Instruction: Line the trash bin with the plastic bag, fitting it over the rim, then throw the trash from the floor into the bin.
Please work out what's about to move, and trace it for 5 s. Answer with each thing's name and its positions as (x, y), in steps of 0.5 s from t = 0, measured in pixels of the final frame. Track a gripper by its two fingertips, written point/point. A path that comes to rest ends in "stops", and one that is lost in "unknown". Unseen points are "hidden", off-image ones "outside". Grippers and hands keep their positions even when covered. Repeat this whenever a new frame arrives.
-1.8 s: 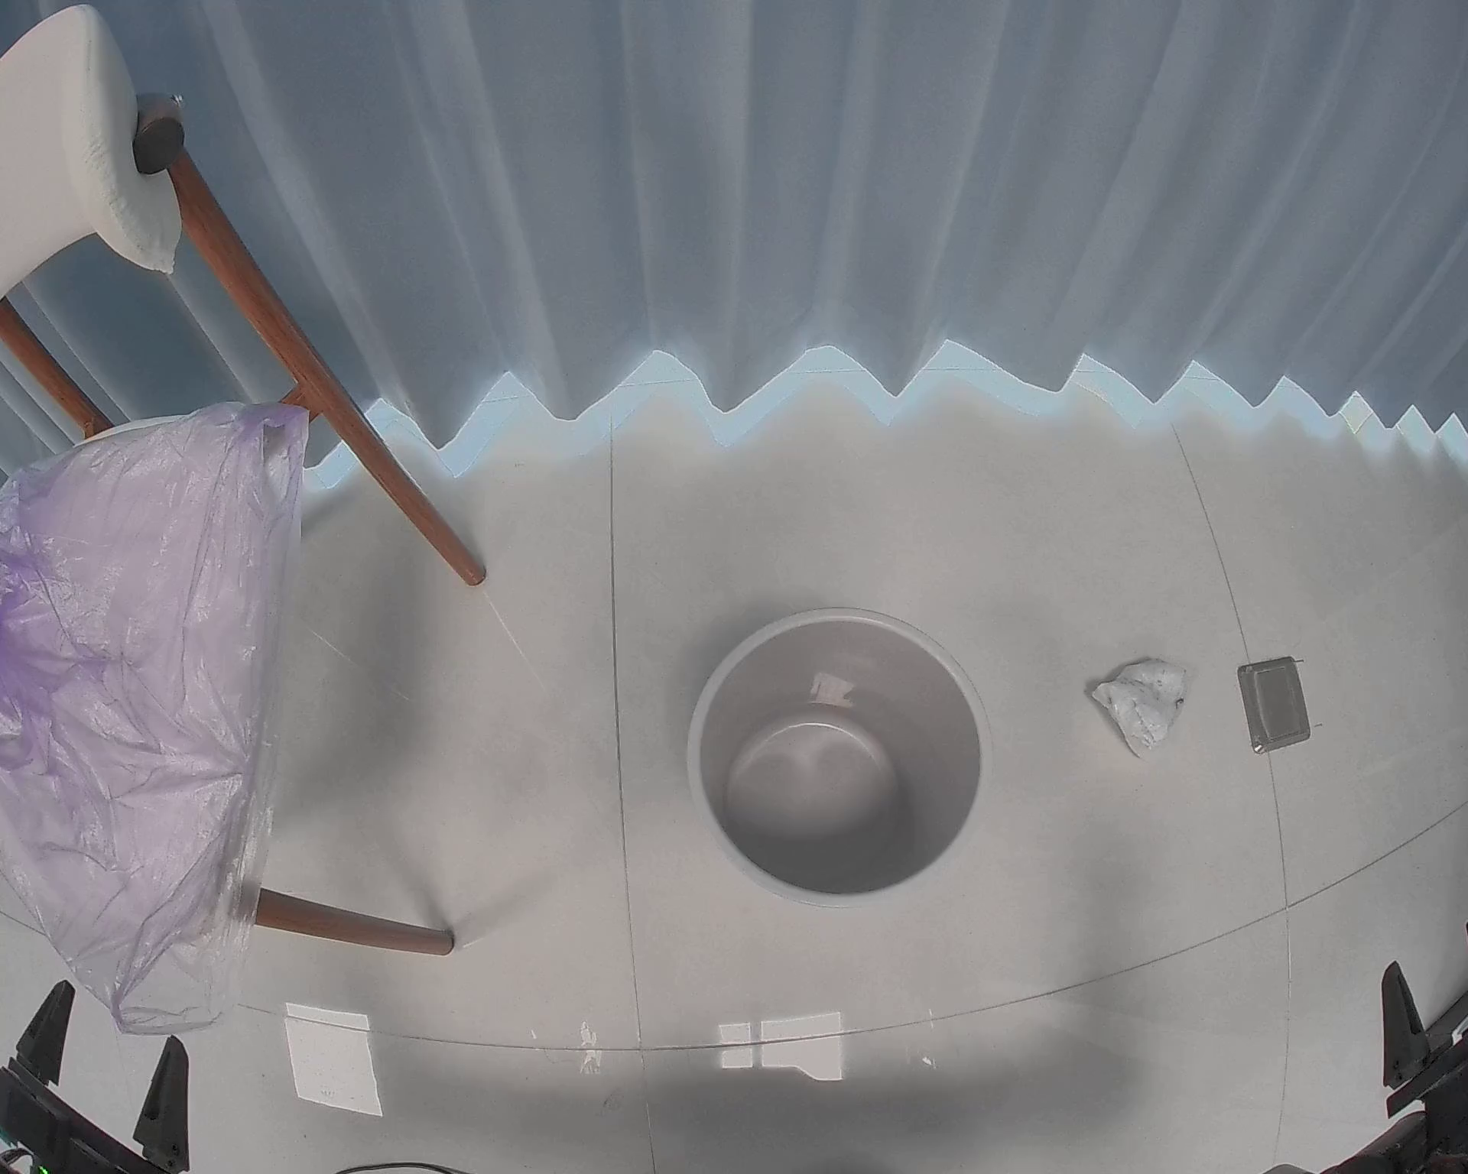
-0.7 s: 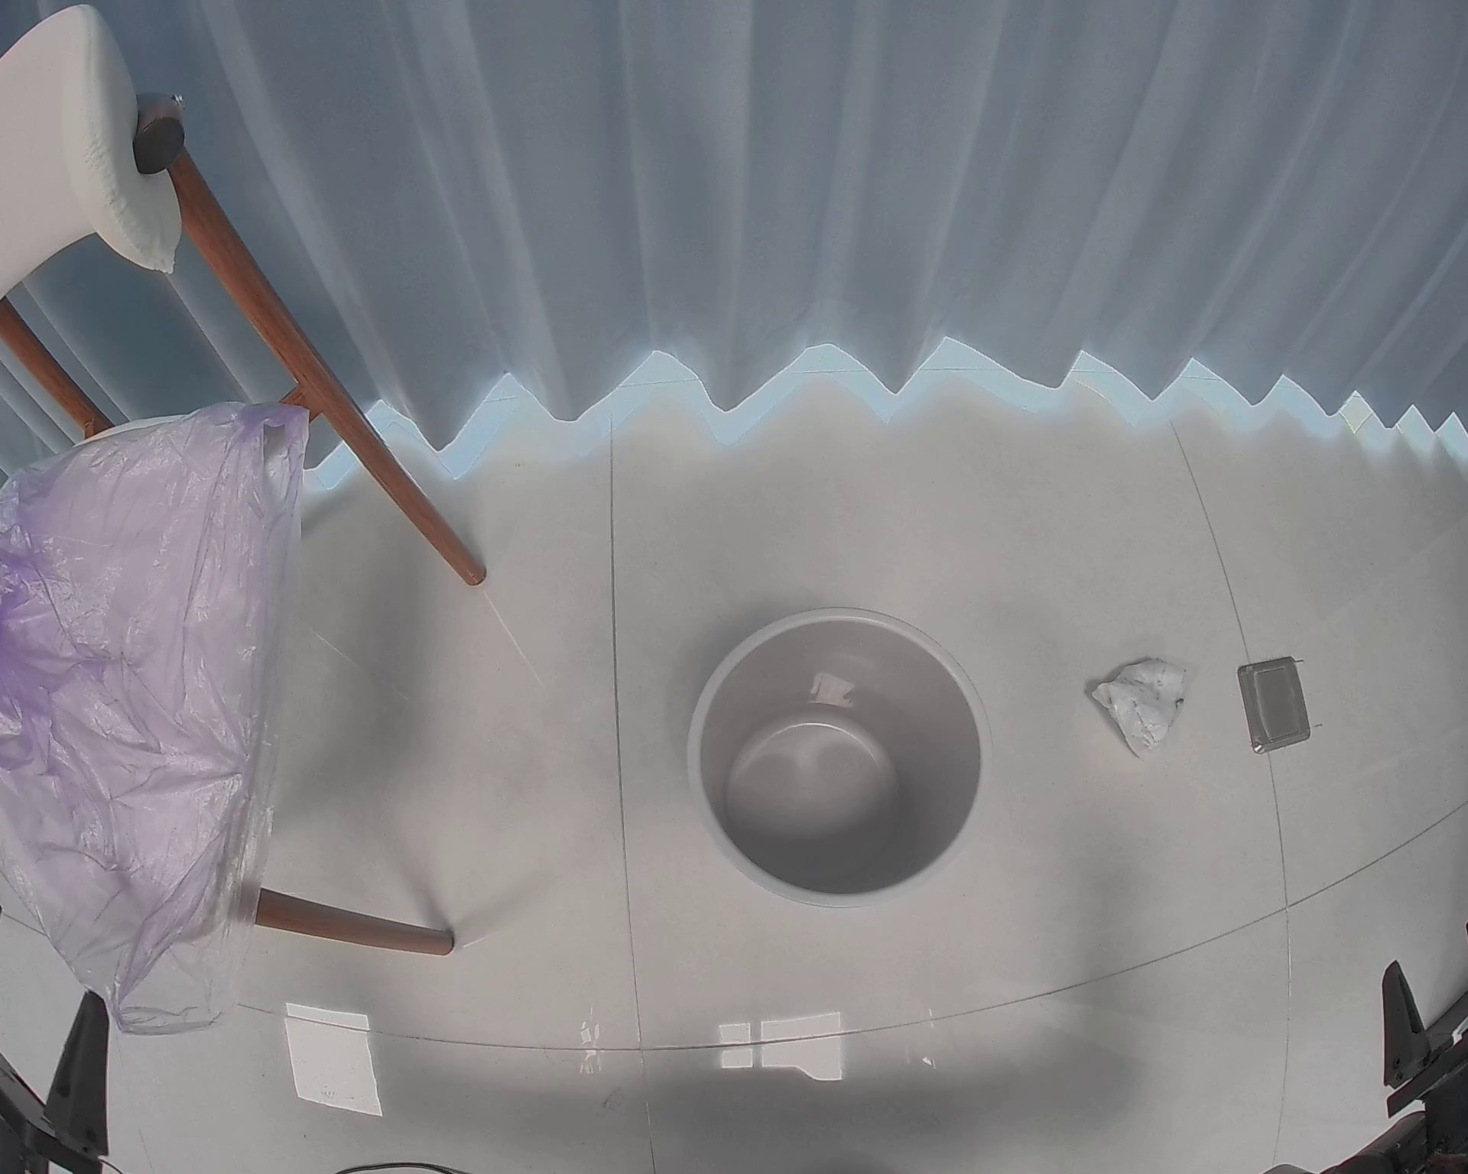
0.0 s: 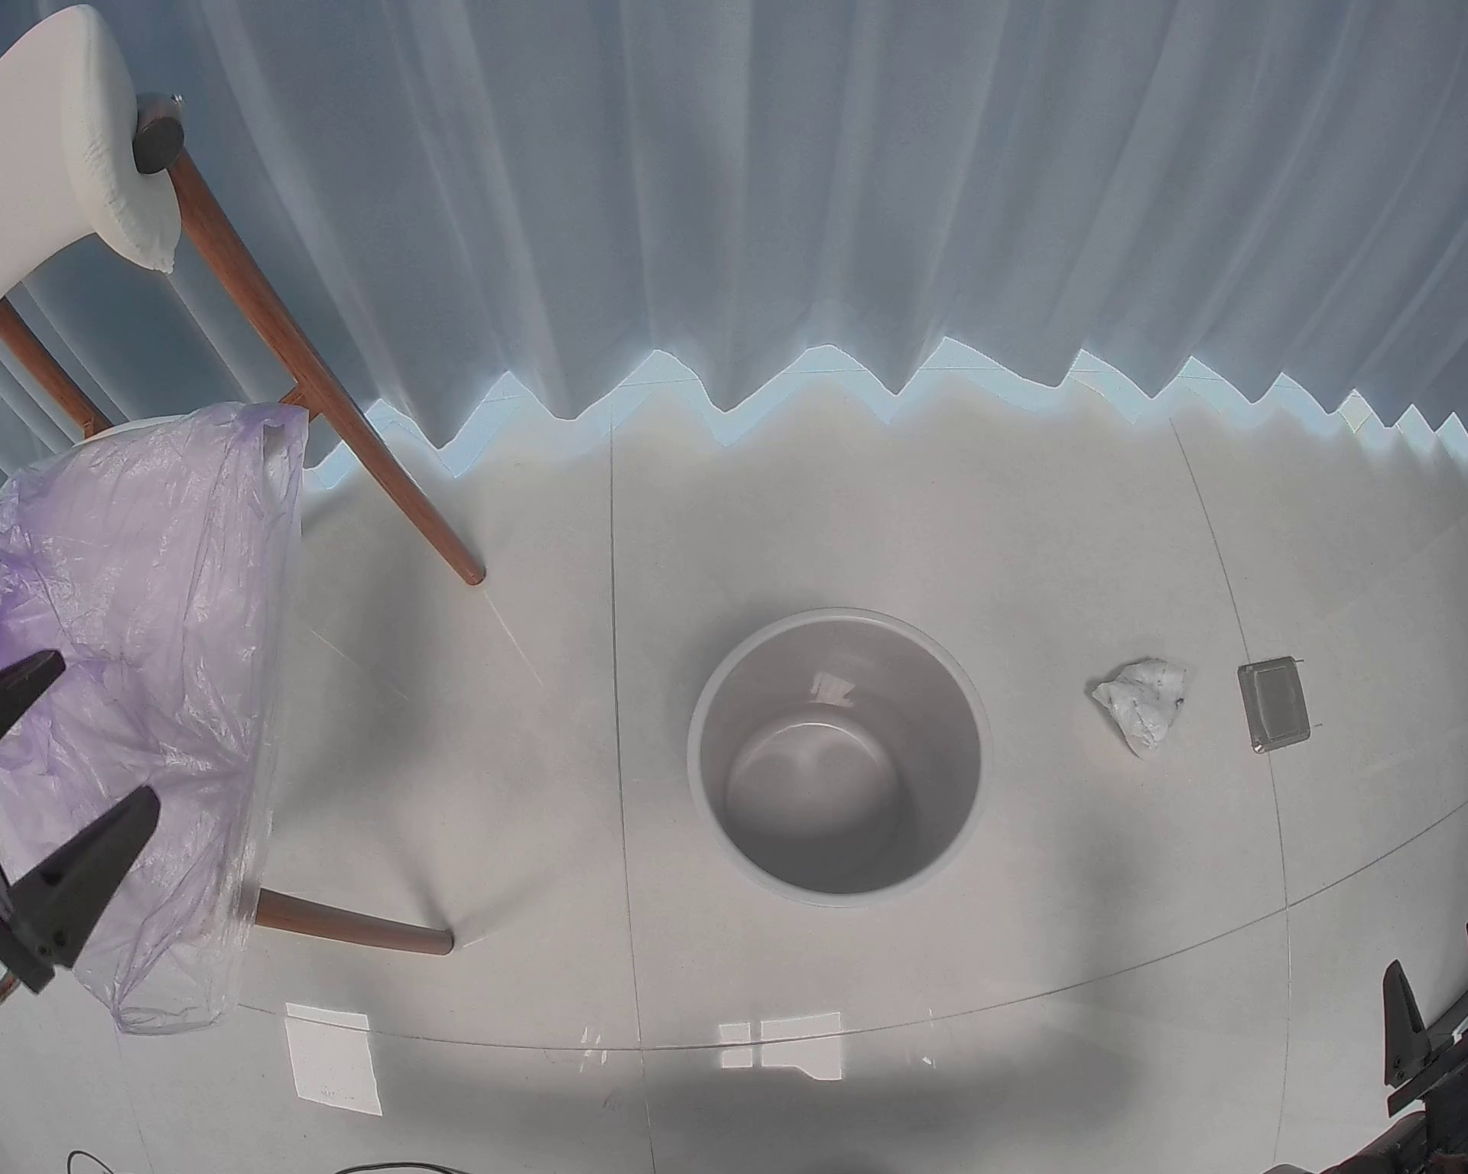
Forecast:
purple plastic bag: (138, 699) (138, 699) (138, 699) (138, 699) (138, 699) (138, 697) (138, 694) (138, 691) (172, 691) (216, 692) (234, 694)
robot's left gripper: (59, 652)/(147, 790) (132, 516)/(248, 618) (191, 532)/(339, 622) (196, 545)/(323, 653) (193, 627)/(308, 738) (170, 639)/(283, 744) (218, 680)/(254, 713) (213, 666)/(220, 671) (231, 667)/(238, 670) (254, 673)/(259, 674) (217, 665)/(220, 664)

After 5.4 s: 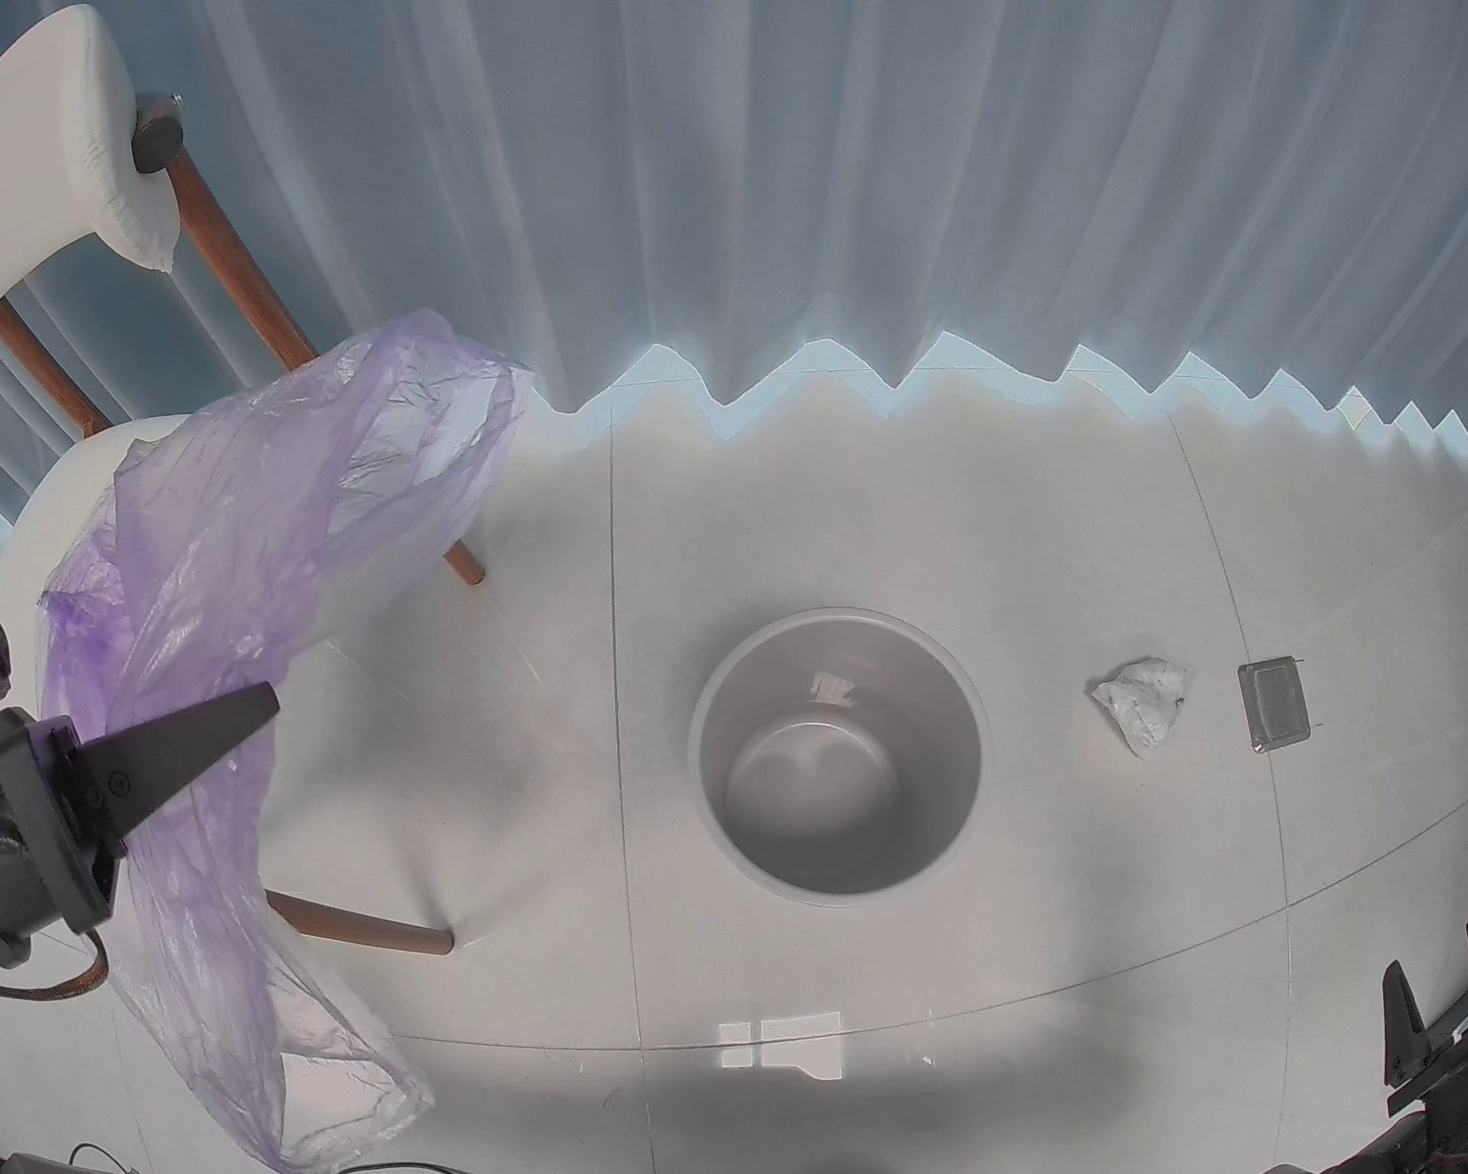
purple plastic bag: (248, 695) (322, 685) (413, 654) (512, 625) (602, 653) (691, 727) (692, 728) (694, 729) (684, 728) (666, 729) (683, 753)
robot's left gripper: (264, 703)/(266, 703) (312, 773)/(310, 775) (375, 789)/(369, 793) (471, 809)/(460, 813) (620, 665)/(614, 666) (735, 553)/(735, 552) (740, 541)/(741, 540) (773, 561)/(773, 560) (786, 642)/(787, 642) (757, 707)/(758, 708) (728, 710)/(729, 712)

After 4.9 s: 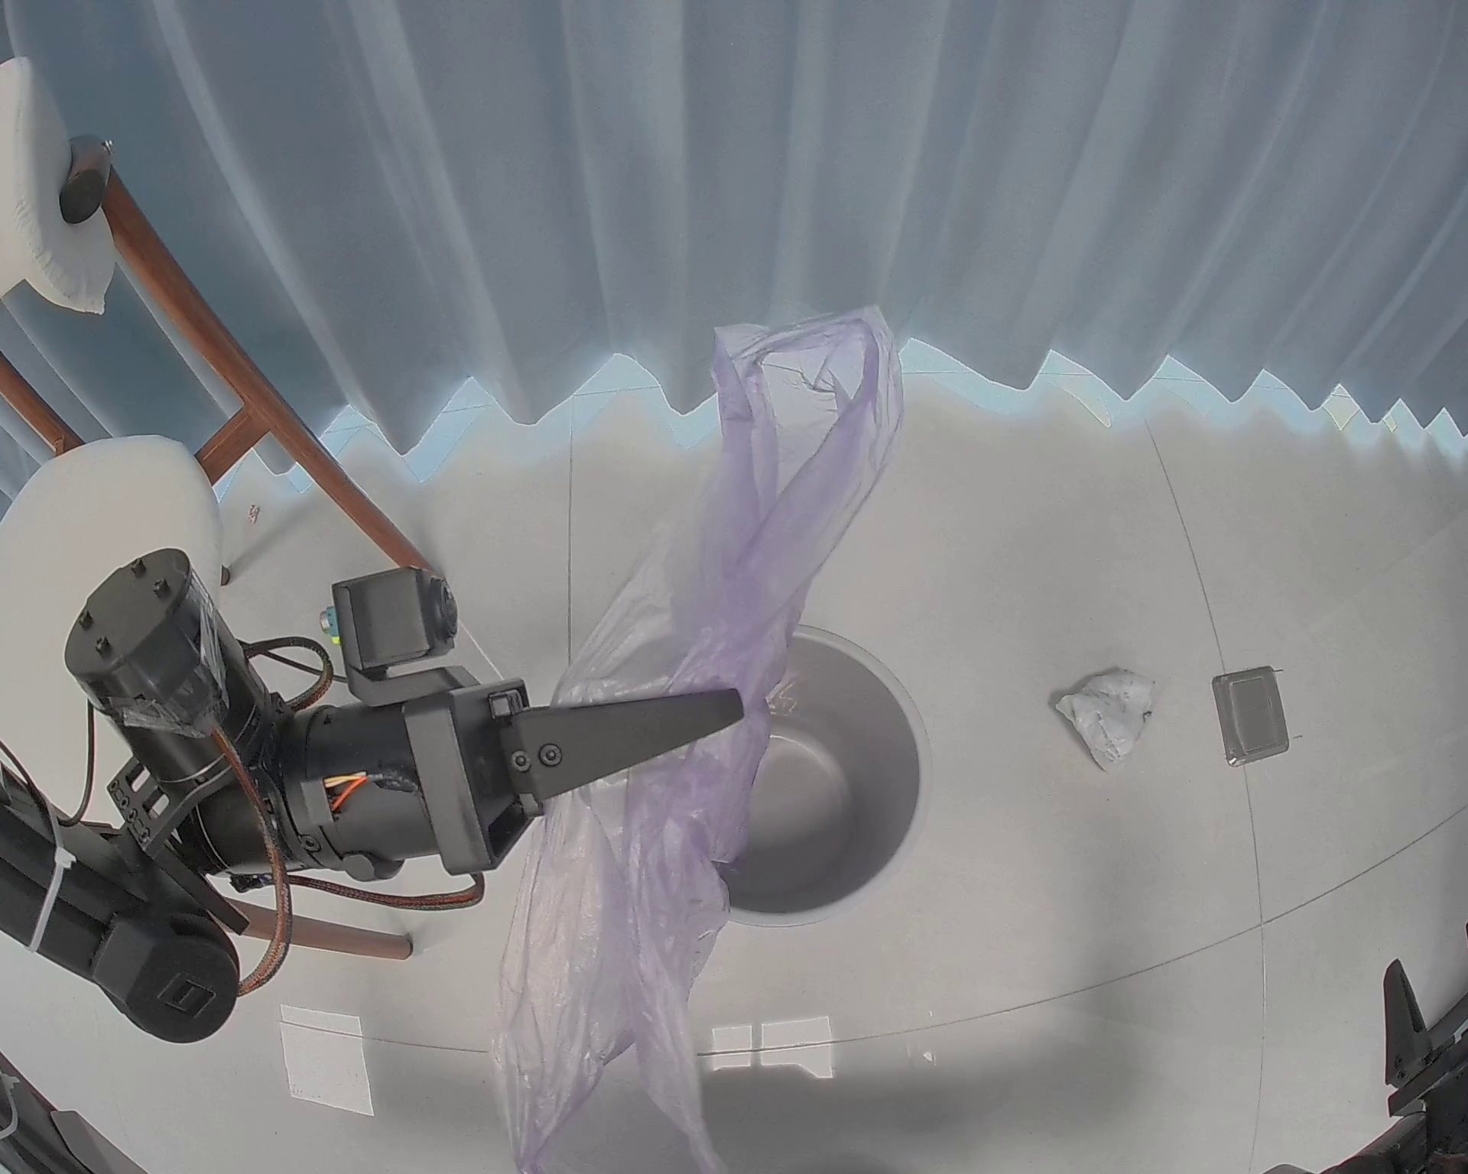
purple plastic bag: (677, 747) (709, 776) (742, 805) (761, 804) (770, 785) (780, 765) (787, 772) (786, 775) (780, 772) (778, 745) (789, 707)
robot's left gripper: (728, 704)/(729, 705) (745, 674)/(747, 675) (825, 636)/(828, 635) (854, 605)/(859, 603) (851, 617)/(859, 616) (852, 577)/(860, 577) (856, 563)/(864, 561) (817, 589)/(825, 587) (821, 577)/(830, 575) (809, 619)/(817, 617) (806, 619)/(814, 618)
robot's right gripper: (1396, 967)/outside (1396, 967)/outside (1393, 971)/outside (1392, 972)/outside (1322, 995)/(1373, 935) (1158, 1159)/(1192, 1078) outside/(1002, 1095) outside/(865, 1135) (698, 1118)/(720, 1116) (650, 967)/(655, 970) (726, 844)/(731, 846)

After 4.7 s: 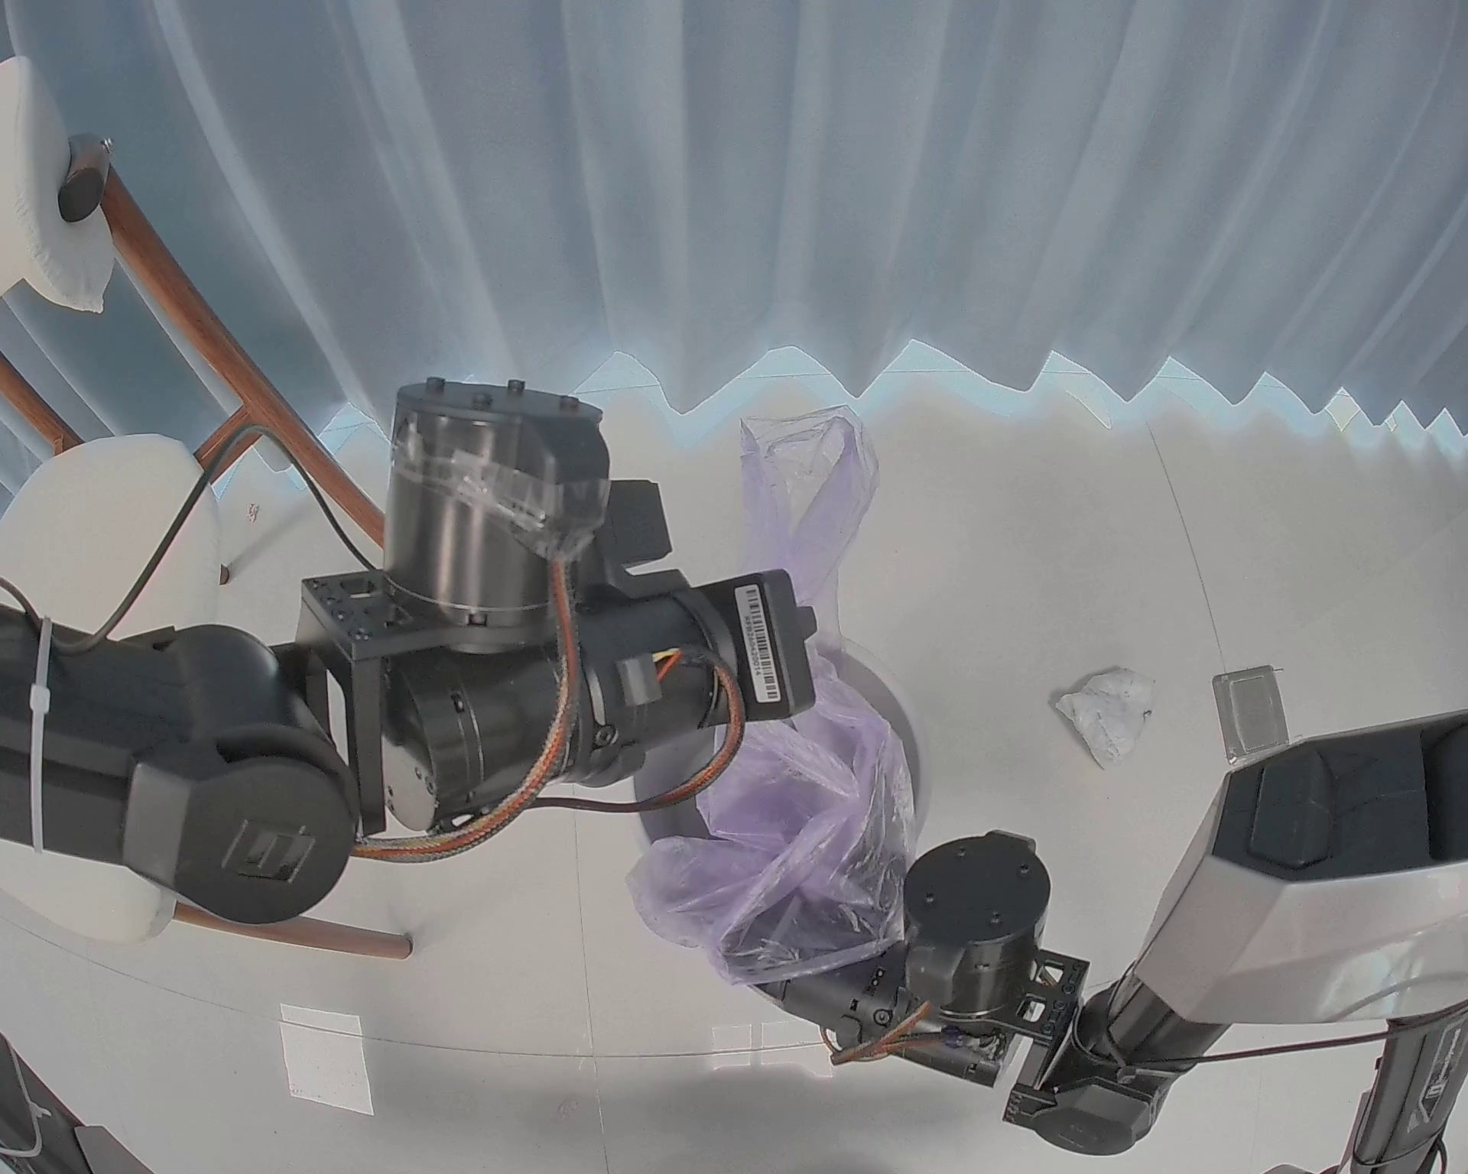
purple plastic bag: (784, 722) (792, 697) (786, 716) (784, 781) (778, 825) (755, 851) (764, 862) (759, 852) stops
robot's left gripper: (801, 621)/(809, 620) (807, 625)/(815, 623) (787, 728)/(794, 728) (773, 761)/(781, 761) (756, 839)/(763, 841) (773, 926)/(779, 930) (758, 943)/(764, 948) (762, 924)/(768, 928) stops
robot's right gripper: (669, 900)/(674, 903) (756, 812)/(761, 814) (762, 855)/(768, 857) (759, 1111)/(766, 1110) (960, 1043)/(964, 1044) (1071, 724)/(1075, 726) (983, 763)/(987, 762) (951, 798)/(1006, 812) (879, 718)/(963, 729) (798, 712)/(902, 708) (757, 697)/(864, 698)

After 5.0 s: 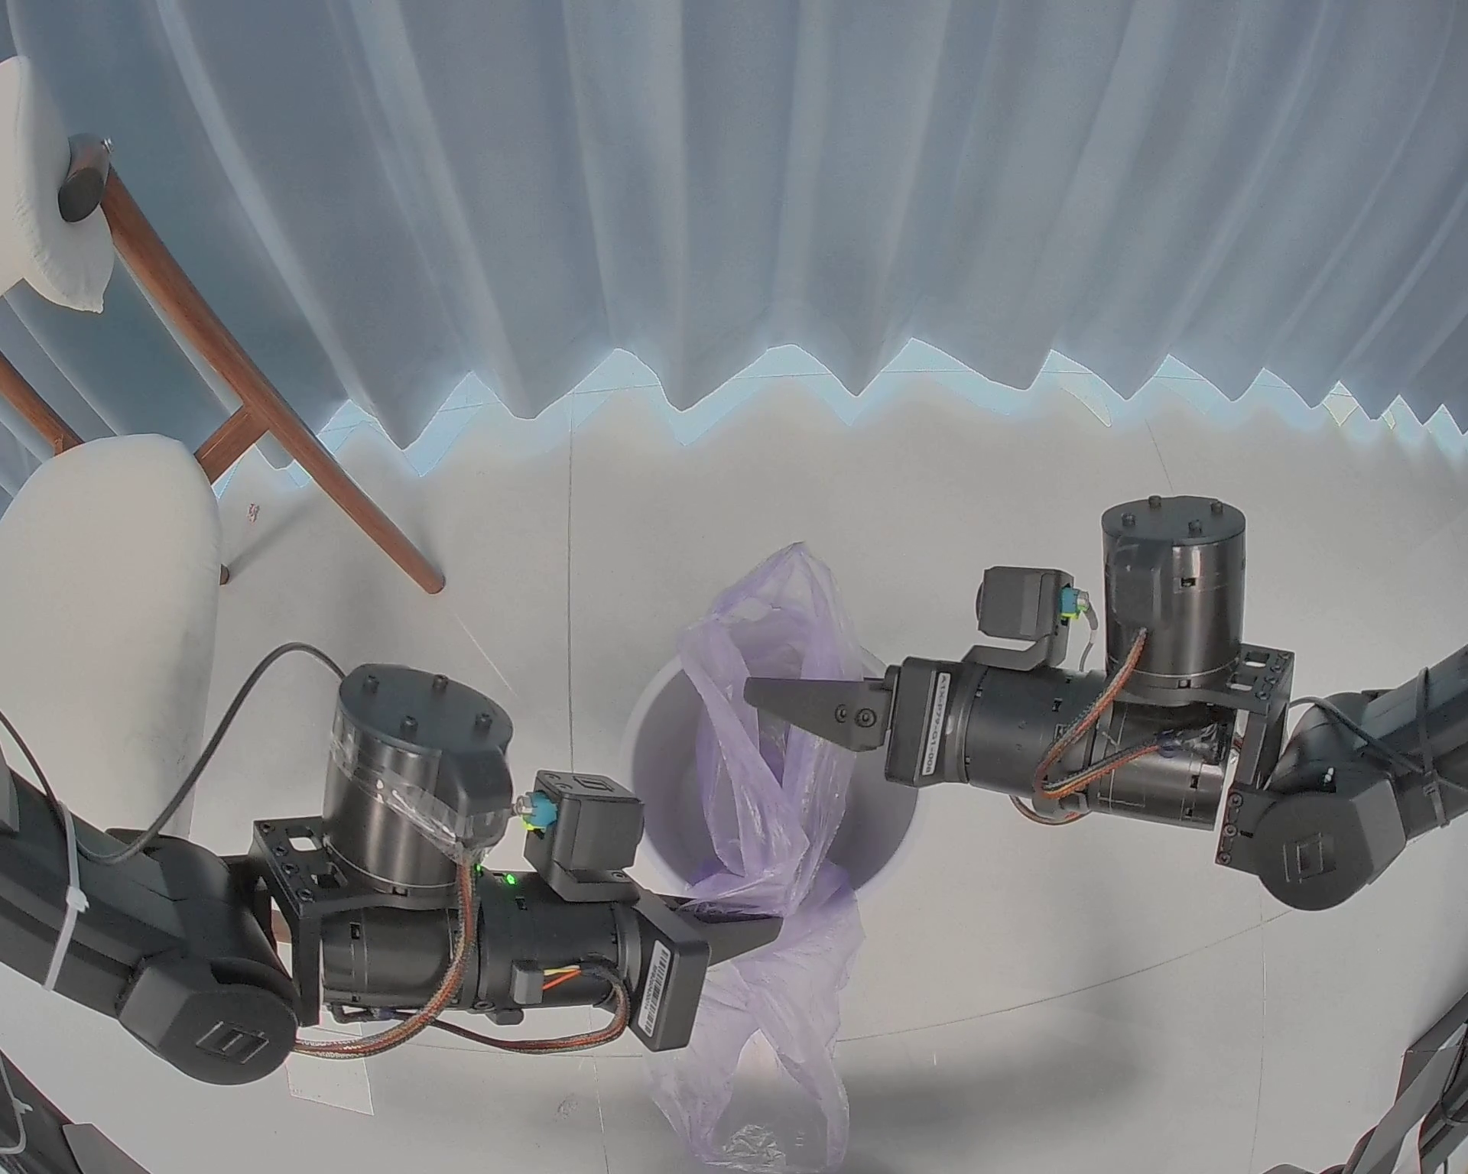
purple plastic bag: (762, 848) (771, 846) (795, 831) (809, 827) (812, 847) (818, 860) (819, 864) (802, 878) (754, 844) (755, 796) (743, 704)
robot's left gripper: (772, 919)/(777, 923) (764, 914)/(772, 919) (670, 913)/(788, 997) (631, 962)/(746, 1047) (667, 1033)/(672, 1037) (644, 993)/(649, 998) (645, 921)/(650, 926) (572, 928)/(577, 930) (555, 883)/(559, 884) (596, 772)/(600, 771) (587, 647)/(590, 645)
robot's right gripper: (757, 697)/(864, 698) (829, 710)/(835, 710) (900, 654)/(905, 655) (920, 644)/(925, 645) (946, 657)/(951, 657) (984, 687)/(989, 687) (1030, 700)/(1035, 701) (1049, 768)/(1054, 768) (979, 723)/(984, 724) (947, 663)/(952, 665) (955, 580)/(960, 582)

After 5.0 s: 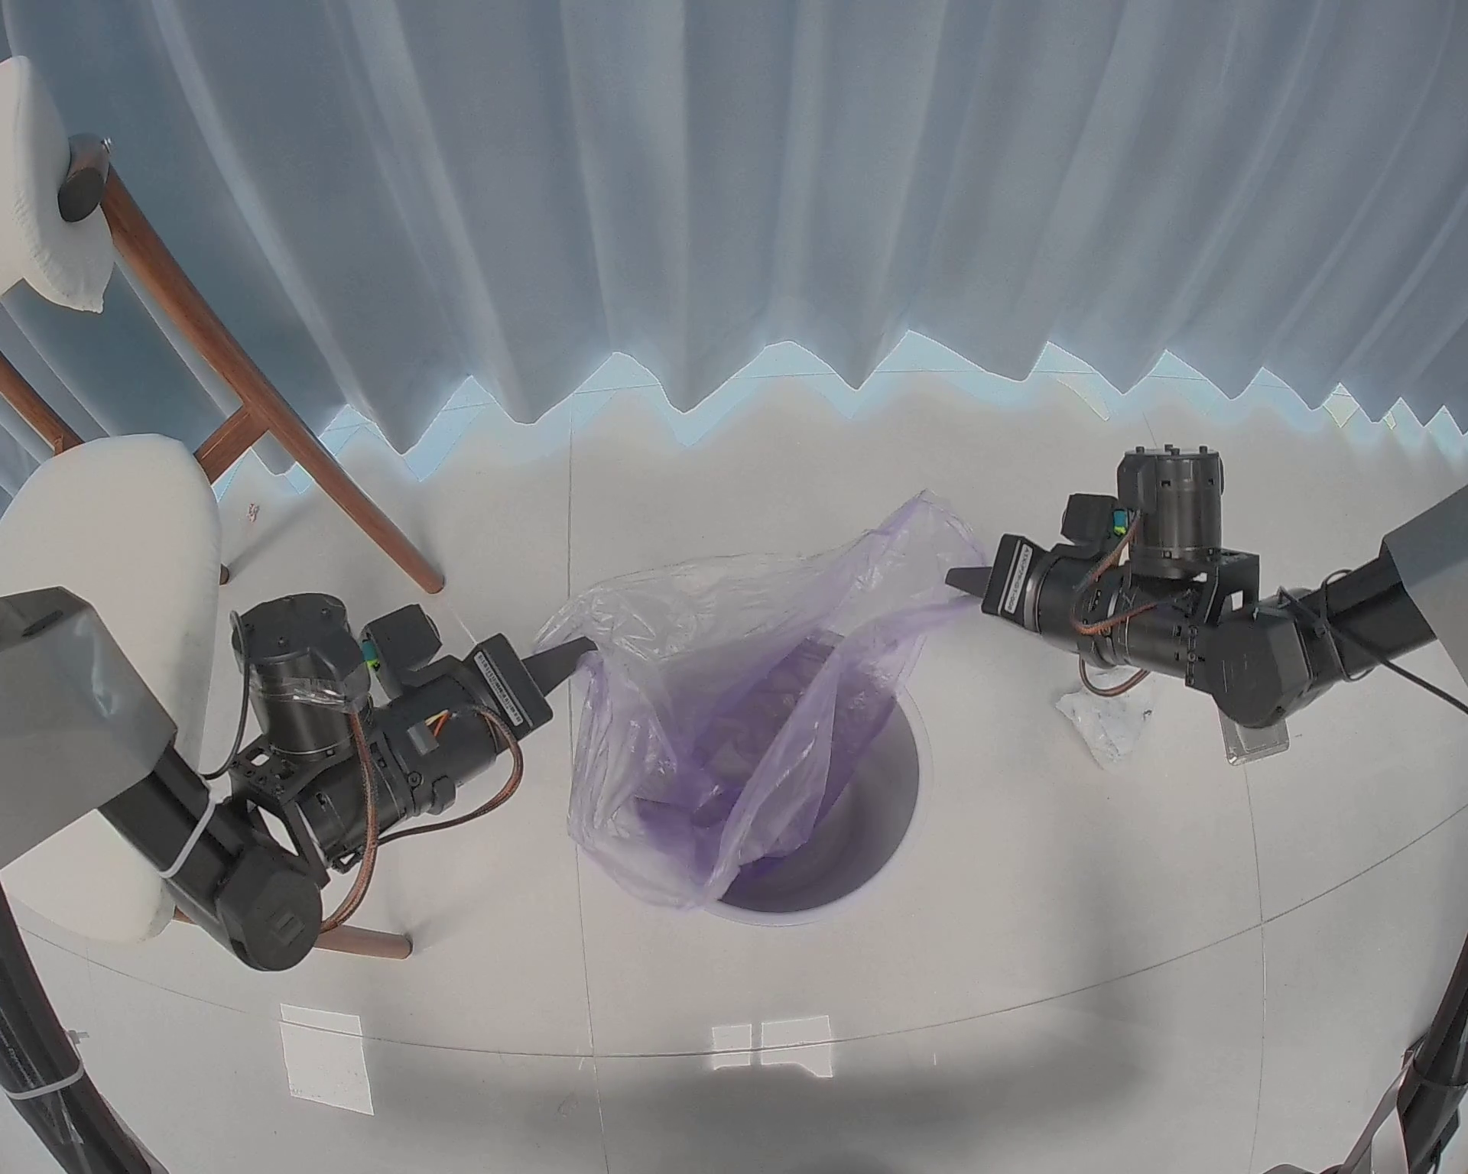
purple plastic bag: (743, 704) (757, 700) (759, 720) (762, 732) (764, 745) (766, 754) stops
robot's left gripper: (587, 647)/(590, 645) (571, 670)/(574, 668) (567, 721)/(571, 718) (566, 720)/(569, 717) (573, 788)/(576, 785) (520, 848)/(576, 809) (446, 845)/(505, 782) (250, 746)/(270, 673) (124, 720)/(136, 651) (114, 718)/(125, 648) (132, 720)/(148, 661)
robot's right gripper: (955, 580)/(960, 582) (955, 590)/(959, 591) (950, 659)/(954, 660) (930, 660)/(935, 661) (956, 700)/(960, 701) (954, 699)/(1027, 730) (1003, 629)/(1061, 708) (933, 563)/(1010, 670) (874, 601)/(961, 700) (862, 568)/(936, 673) (912, 662)/(917, 668)

